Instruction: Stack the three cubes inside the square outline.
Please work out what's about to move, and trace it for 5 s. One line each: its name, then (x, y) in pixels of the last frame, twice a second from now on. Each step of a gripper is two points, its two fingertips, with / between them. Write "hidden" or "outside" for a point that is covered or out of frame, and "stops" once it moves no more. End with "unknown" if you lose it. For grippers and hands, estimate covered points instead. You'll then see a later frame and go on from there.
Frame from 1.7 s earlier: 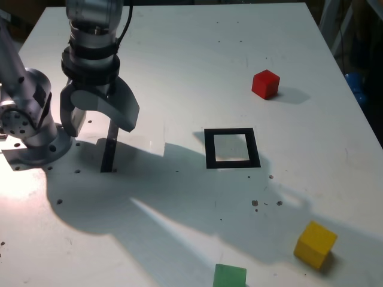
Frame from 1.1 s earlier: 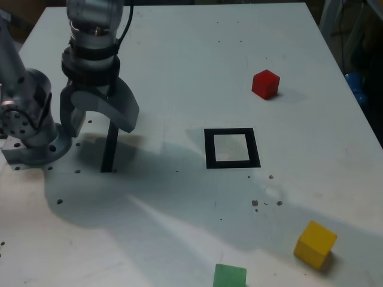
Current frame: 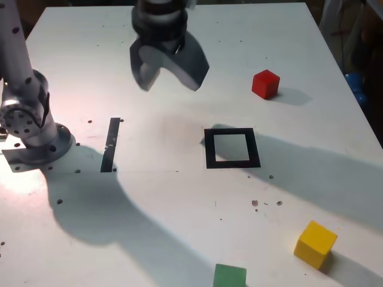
red cube: (266, 84) (266, 84) (266, 84) (266, 84) (266, 84) (265, 85) (257, 90) (245, 99) (233, 107) (231, 126) (230, 136)
gripper: (200, 101)/(153, 85) (232, 84)/(192, 60) (263, 83)/(229, 57) (277, 94)/(246, 67) (277, 100)/(255, 81) (269, 99)/(257, 89) (265, 100)/(253, 91) (251, 95)/(236, 88) (239, 122)/(221, 117) (235, 142)/(217, 138) (242, 153)/(217, 147)

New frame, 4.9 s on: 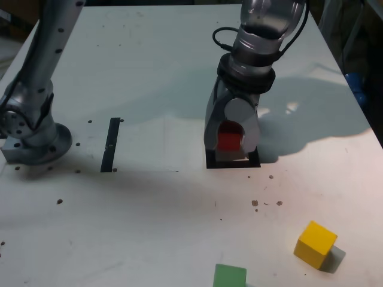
yellow cube: (315, 245) (315, 245) (315, 245) (315, 245) (315, 245) (315, 245) (315, 245) (310, 243) (298, 234) (270, 179) (237, 126)
gripper: (236, 150)/(217, 146) (261, 160)/(212, 147) (254, 141)/(203, 128) (272, 131)/(219, 108) (308, 187)/(253, 153) (330, 244)/(268, 203) (342, 285)/(280, 242) (310, 272)/(280, 250) (297, 261)/(279, 247) (276, 211)/(258, 200) (243, 141)/(223, 135)

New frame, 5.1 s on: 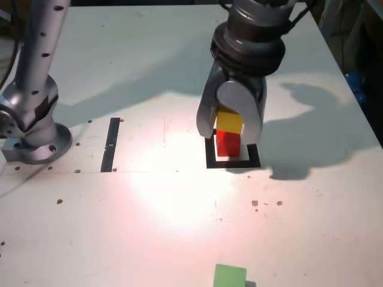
yellow cube: (230, 116) (230, 118) (229, 119) (228, 122) (231, 126) (232, 127) (232, 127) hidden hidden hidden (232, 127)
green cube: (230, 280) (230, 280) (230, 280) (230, 280) (230, 280) (230, 280) (230, 280) (230, 280) (229, 281) (226, 283) (223, 285)
gripper: (237, 137)/(217, 131) (227, 131)/(208, 126) (232, 136)/(214, 132) (234, 141)/(216, 136) (266, 153)/(213, 138) (260, 137)/(205, 122) (258, 154)/(198, 130) (266, 213)/(199, 185) (261, 272)/(192, 247) outside/(191, 269) outside/(197, 279)

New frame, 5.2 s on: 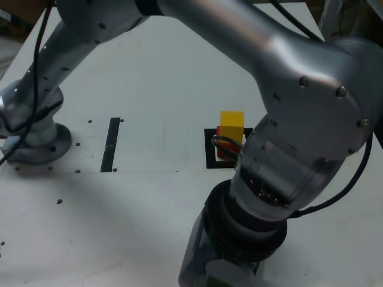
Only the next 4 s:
green cube: (222, 285) (212, 272) (209, 200) (215, 126) (224, 111) (229, 107) (233, 110) stops
gripper: (217, 285)/(199, 278) (215, 283)/(198, 276) (217, 196)/(200, 190) (220, 118)/(205, 114) (230, 108)/(215, 103) (271, 119)/(216, 102) (263, 110)/(208, 93) (203, 97)/(148, 84) (157, 120)/(104, 107)

